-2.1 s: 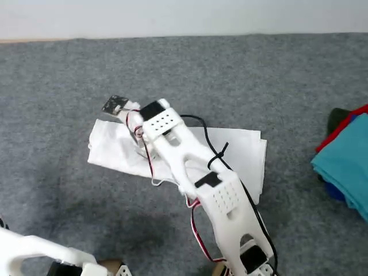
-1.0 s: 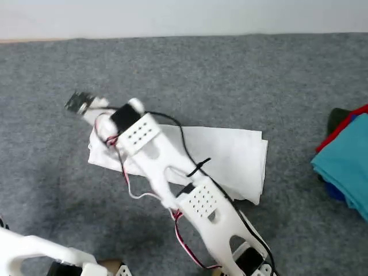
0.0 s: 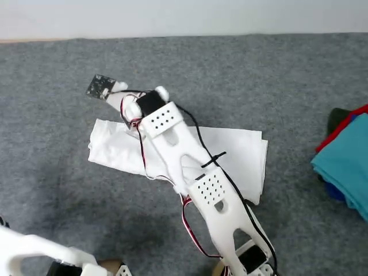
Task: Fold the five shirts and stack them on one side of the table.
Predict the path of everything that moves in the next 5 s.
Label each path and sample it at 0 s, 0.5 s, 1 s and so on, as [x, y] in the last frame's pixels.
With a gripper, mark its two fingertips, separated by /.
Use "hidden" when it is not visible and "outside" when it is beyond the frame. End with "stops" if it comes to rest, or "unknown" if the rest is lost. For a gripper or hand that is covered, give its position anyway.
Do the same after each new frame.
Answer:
left gripper: outside outside [100, 139]/[106, 141] [109, 137]/[115, 140] [115, 144]/[121, 147] [112, 155]/[118, 158] [115, 152]/[120, 155] [117, 149]/[123, 152] [122, 149]/[128, 153] [129, 152]/[134, 155] [135, 154]/[140, 158]
right gripper: [146, 144]/[151, 140] [202, 149]/[207, 147] [257, 155]/[264, 155] [287, 177]/[294, 178] [295, 199]/[302, 200] stops

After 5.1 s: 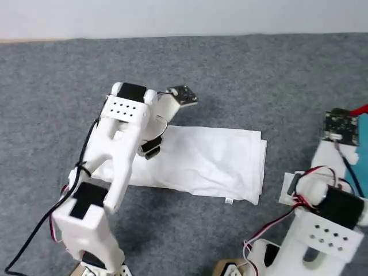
white shirt: [180, 160] [180, 160] [180, 160] [180, 160] [180, 160] [180, 160] [171, 157] [145, 155] [140, 154] [135, 154] [131, 154]
left gripper: [136, 155]/[141, 158] [81, 135]/[86, 137] outside outside outside outside outside [28, 200]/[35, 201] [36, 206]/[43, 207] [44, 212]/[51, 213] [51, 217]/[57, 217]
right gripper: [293, 200]/[300, 202] [279, 191]/[286, 193] [261, 155]/[274, 158] [248, 156]/[267, 159] [249, 164]/[267, 165] [253, 164]/[258, 164] [227, 146]/[232, 145] [158, 140]/[164, 137] [137, 142]/[145, 138] [116, 144]/[126, 138] [101, 146]/[112, 140]

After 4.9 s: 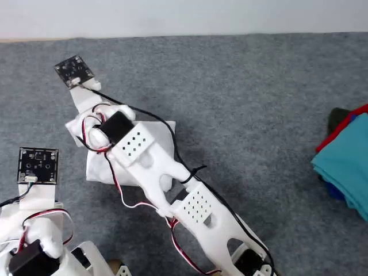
white shirt: [131, 154] [131, 154] [131, 154] [131, 154] [125, 155] [124, 159] [126, 159] [128, 159] stops
left gripper: [51, 217]/[57, 217] [51, 217]/[57, 217] [51, 217]/[57, 217] [51, 217]/[57, 217] [51, 217]/[57, 217] [51, 217]/[58, 217] [51, 217]/[58, 217] [51, 217]/[58, 217] [58, 212]/[65, 213] [75, 200]/[81, 202] [91, 189]/[97, 192]
right gripper: [99, 145]/[110, 139] [109, 150]/[118, 145] [120, 155]/[126, 151] [116, 160]/[122, 157] [95, 177]/[100, 172] [98, 163]/[103, 159] [136, 144]/[142, 142] [158, 135]/[163, 133] [160, 135]/[166, 133] [188, 130]/[195, 128] [217, 124]/[223, 124]

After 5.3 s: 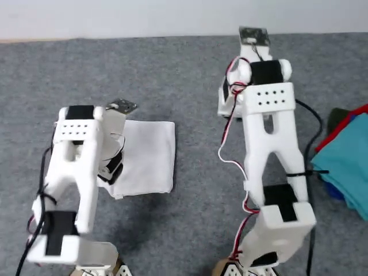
left gripper: [101, 182]/[106, 185] [79, 193]/[85, 196] [78, 176]/[83, 179] [77, 180]/[83, 183] [77, 184]/[82, 187] [84, 182]/[90, 185] [87, 182]/[93, 186] [64, 173]/[71, 175] [38, 185]/[45, 187] [16, 214]/[23, 215] [18, 216]/[25, 217]
right gripper: [233, 121]/[240, 121] [242, 135]/[249, 135] [243, 139]/[250, 139] [241, 140]/[248, 140] [240, 140]/[247, 140] [238, 148]/[245, 148] [236, 153]/[243, 152] [212, 159]/[220, 158] [180, 168]/[196, 165] [154, 176]/[179, 172] [155, 177]/[174, 172]

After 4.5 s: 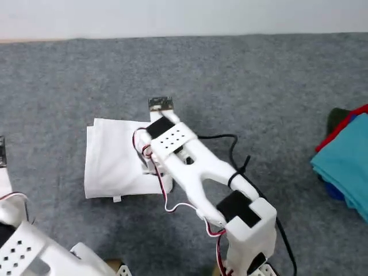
white shirt: [129, 158] [129, 158] [127, 157] [130, 154] [152, 147] [173, 139] [191, 133] [191, 133] [191, 133] [189, 129] [188, 130]
right gripper: [154, 176]/[179, 172] [155, 177]/[174, 172] [157, 174]/[164, 172] [164, 169]/[169, 167] [188, 152]/[194, 151] [213, 136]/[219, 134] [231, 126]/[240, 125] [220, 142]/[241, 143] [201, 152]/[225, 153] [191, 143]/[209, 144] [189, 148]/[209, 148]

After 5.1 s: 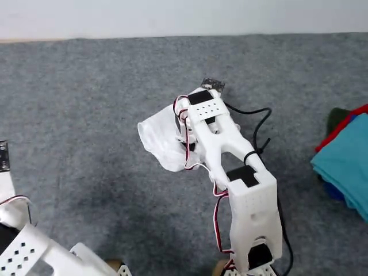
white shirt: [188, 130] [189, 131] [189, 132] [189, 132] [189, 132] [188, 131] [188, 129] [187, 127] [208, 118] [236, 109] [282, 112]
right gripper: [189, 150]/[210, 150] [178, 152]/[203, 148] [162, 157]/[188, 153] [171, 149]/[197, 147] [182, 151]/[205, 148] [189, 154]/[208, 150] [189, 148]/[200, 147] [193, 143]/[200, 143] [223, 127]/[230, 127] [259, 110]/[265, 111] [294, 105]/[300, 107]

